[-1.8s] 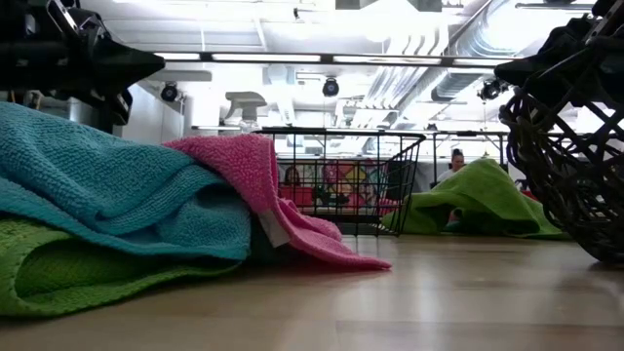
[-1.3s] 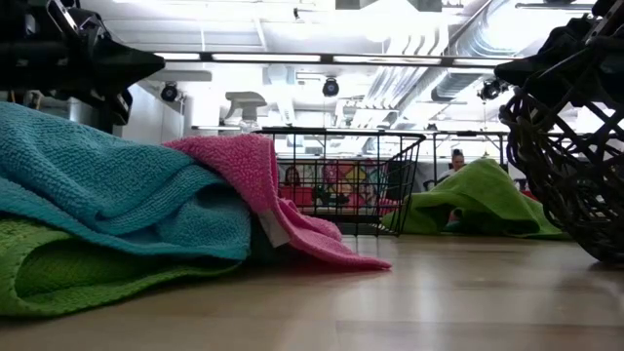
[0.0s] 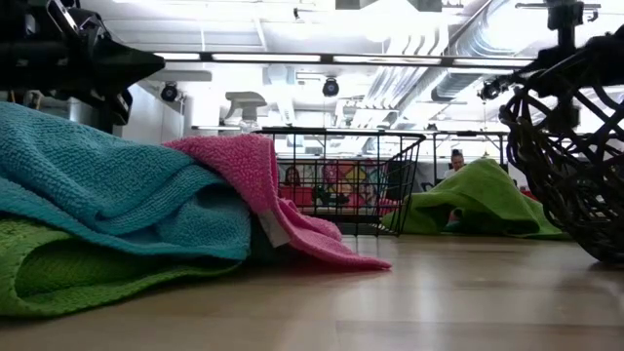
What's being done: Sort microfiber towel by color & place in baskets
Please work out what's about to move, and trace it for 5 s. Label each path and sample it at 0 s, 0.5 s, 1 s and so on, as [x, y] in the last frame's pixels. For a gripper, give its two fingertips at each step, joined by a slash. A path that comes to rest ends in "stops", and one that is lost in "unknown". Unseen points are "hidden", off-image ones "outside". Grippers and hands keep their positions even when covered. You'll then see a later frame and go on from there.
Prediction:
green microfiber towel: [475, 202] [475, 202] [475, 202] [483, 202] [491, 202] [496, 65] hidden hidden hidden hidden hidden
robot's right gripper: [504, 77]/[504, 77] [464, 57]/[467, 60] [470, 140]/[503, 142] [469, 166]/[503, 164] [507, 168]/[510, 167] [490, 19]/[490, 20] outside outside outside outside outside/[388, 14]

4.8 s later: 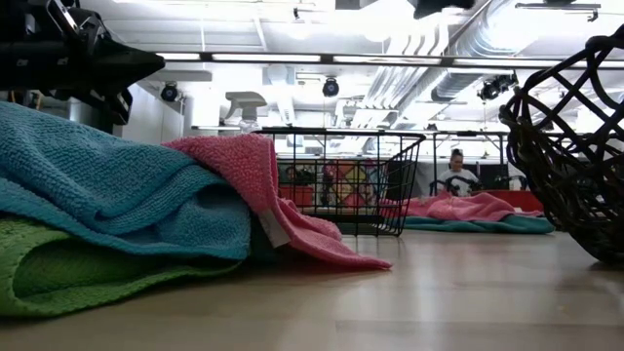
green microfiber towel: hidden hidden hidden hidden hidden hidden hidden [226, 75] [271, 52] [301, 28] [371, 16]
robot's left gripper: [165, 63]/[165, 63] [160, 20]/[160, 20] [158, 70]/[166, 56] [139, 152]/[158, 152] [122, 178]/[140, 181] [118, 197]/[130, 198] [178, 85]/[178, 85] outside outside outside outside
robot's right gripper: outside/[414, 17] outside/[389, 15] outside/[385, 29] [373, 4]/[385, 33] [376, 7]/[387, 35] [376, 7]/[387, 35] outside/[367, 4] outside outside outside outside

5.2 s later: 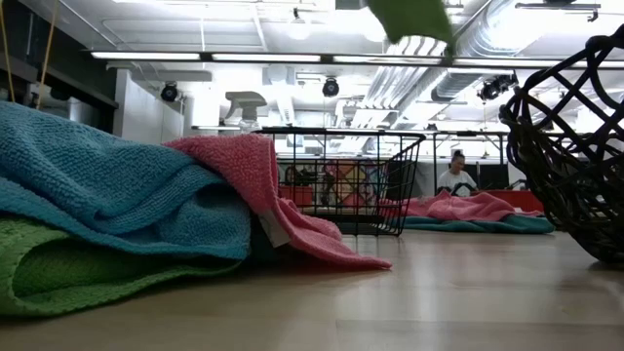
green microfiber towel: [411, 14] [539, 37] [580, 113] [599, 168] [598, 156] [594, 138] [591, 170] stops
robot's left gripper: outside outside outside outside outside [223, 43]/[232, 13] [229, 48]/[237, 18] [166, 138]/[179, 118] [151, 219]/[168, 205] [133, 234]/[143, 226] [150, 170]/[150, 170]
robot's right gripper: outside outside outside outside outside outside outside outside outside outside/[614, 55] outside/[613, 56]

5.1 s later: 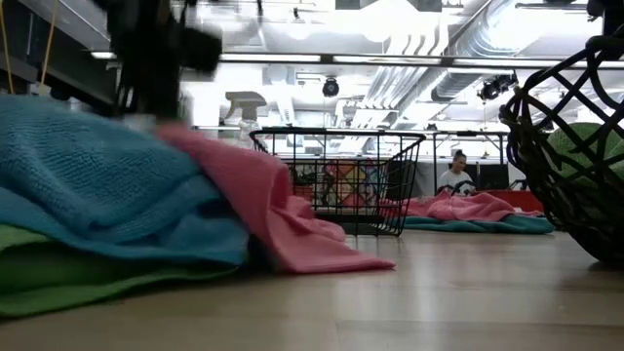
green microfiber towel: [80, 263] [109, 145] [174, 44] [299, 29] [321, 40] [420, 41] [591, 27] [602, 85] [610, 132] stops
blue microfiber towel: [105, 187] [140, 209] [168, 227] stops
pink microfiber towel: [274, 209] [294, 215] [310, 220] stops
robot's left gripper: [172, 111]/[172, 111] outside outside outside outside outside outside outside outside [238, 3]/outside [151, 104]/[161, 101]
robot's right gripper: outside/[612, 55] outside/[560, 46] outside outside outside outside outside outside outside outside outside/[613, 68]

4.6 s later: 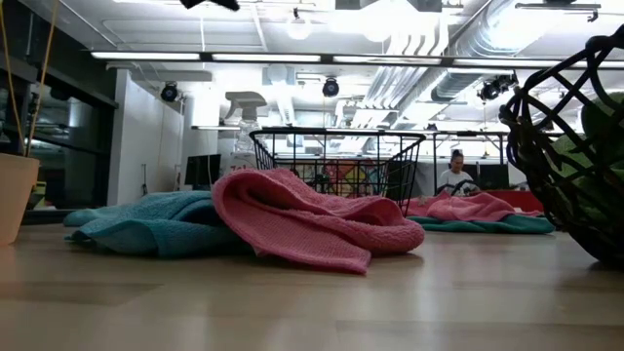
blue microfiber towel: [168, 227] [168, 227] [168, 227] [168, 227] [168, 227] [168, 227] [168, 227] [168, 227] [168, 227] [168, 227] [127, 193]
blue microfiber towel: [129, 214] [129, 214] [129, 214] [129, 204] [171, 132] [291, 62] [329, 116] [341, 175] [354, 197] stops
pink microfiber towel: [310, 220] [310, 220] [310, 220] [310, 220] [310, 220] [310, 220] [310, 220] [310, 220] [310, 220] [310, 220] [272, 210]
robot's left gripper: [235, 11]/outside [136, 136]/[148, 134] [129, 190]/[144, 193] [130, 217]/[137, 220] [162, 105]/[163, 105] outside [301, 103]/[301, 103] [330, 91]/[338, 82] [274, 70]/[281, 43] [193, 154]/[188, 135] [185, 245]/[178, 250]
robot's right gripper: outside [590, 6]/[581, 69] [490, 6]/[490, 61] [487, 6]/[487, 61] outside/[460, 25] outside outside outside outside outside/[416, 1] outside/[418, 7]

